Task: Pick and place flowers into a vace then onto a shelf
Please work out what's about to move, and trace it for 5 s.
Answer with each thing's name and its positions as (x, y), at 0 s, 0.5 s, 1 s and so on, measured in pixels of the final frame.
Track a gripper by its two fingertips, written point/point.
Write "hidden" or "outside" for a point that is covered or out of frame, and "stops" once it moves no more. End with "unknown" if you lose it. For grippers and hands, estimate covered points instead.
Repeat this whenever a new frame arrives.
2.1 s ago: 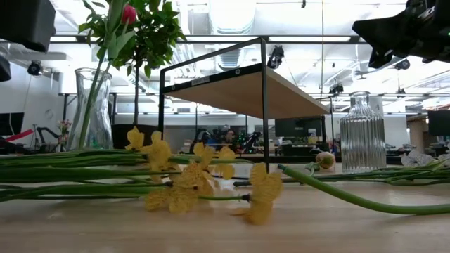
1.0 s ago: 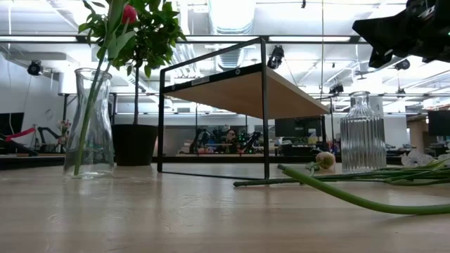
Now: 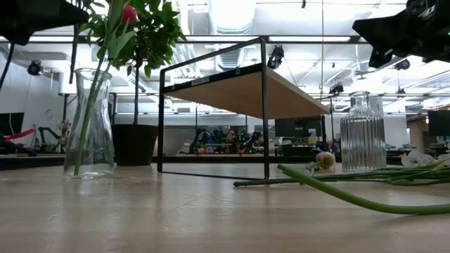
yellow flower bunch: (77, 30) (94, 30) (98, 39) (105, 50) (109, 56) stops
robot's left gripper: (85, 12)/(85, 11) (101, 5)/(101, 5) (106, 12)/(106, 12) (103, 32)/(107, 19) (87, 14)/outside outside outside outside (76, 13)/(76, 13) (74, 24)/(74, 24) (74, 37)/(74, 37)
robot's right gripper: (353, 25)/(353, 25) (353, 25)/(353, 25) (353, 25)/(353, 25) (353, 25)/(353, 25) (353, 25)/(353, 25) (353, 25)/(353, 25) (353, 25)/(353, 25) (354, 24)/(354, 24) (358, 11)/(358, 11) (355, 23)/(351, 28) (360, 12)/(351, 25)

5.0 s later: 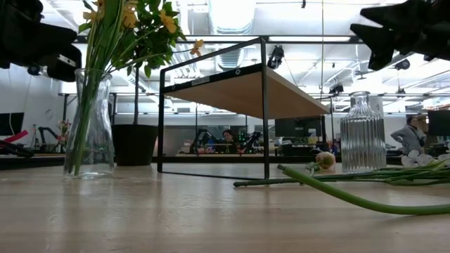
red tulip with curved stem: (367, 201) (367, 201) (367, 201) (367, 201) (367, 201) (367, 201) (367, 201) (367, 201) (367, 201) (399, 200) (425, 198)
robot's right gripper: (360, 12)/(351, 25) outside outside outside (368, 1)/(377, 31) outside outside outside outside outside outside

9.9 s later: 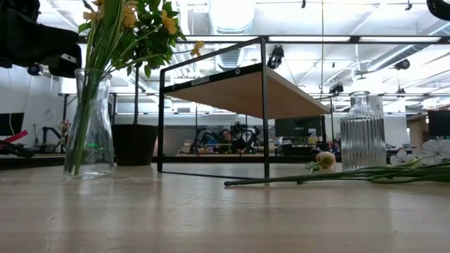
red tulip with curved stem: hidden (418, 101) hidden hidden hidden (347, 37) (342, 39) (348, 40) (350, 44) stops
white flower bunch: (380, 171) (363, 163) (366, 172) stops

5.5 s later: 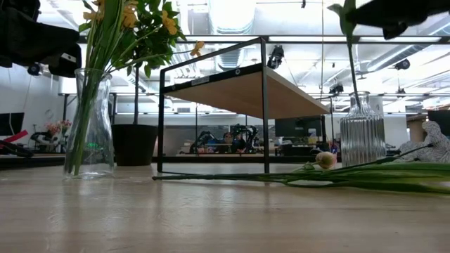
red tulip with curved stem: (351, 51) (353, 59) (354, 63) (345, 64) stops
robot's right gripper: (347, 21)/(347, 21) (348, 37)/(347, 40) (367, 4)/(358, 20) outside/(379, 3) outside (350, 14)/outside (345, 101)/(312, 72) (339, 131)/(310, 116) (340, 172)/(315, 173) (339, 148)/(312, 141) (323, 162)/(302, 160)

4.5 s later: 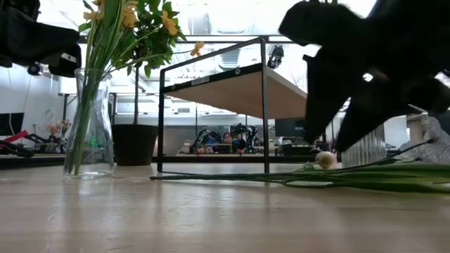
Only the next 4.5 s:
red tulip with curved stem: (342, 62) (342, 62) (342, 62) (342, 62) (342, 62) (342, 62) (341, 62) (362, 60) (362, 60) (357, 60)
white flower bunch: (364, 172) (364, 172) (364, 172) (372, 168) (336, 122) (289, 59) (335, 56) hidden hidden (316, 8)
robot's right gripper: (339, 148)/(312, 141) (323, 162)/(302, 160) (328, 190)/(306, 192) (320, 192)/(319, 192) (307, 89)/(306, 88) outside outside outside outside outside

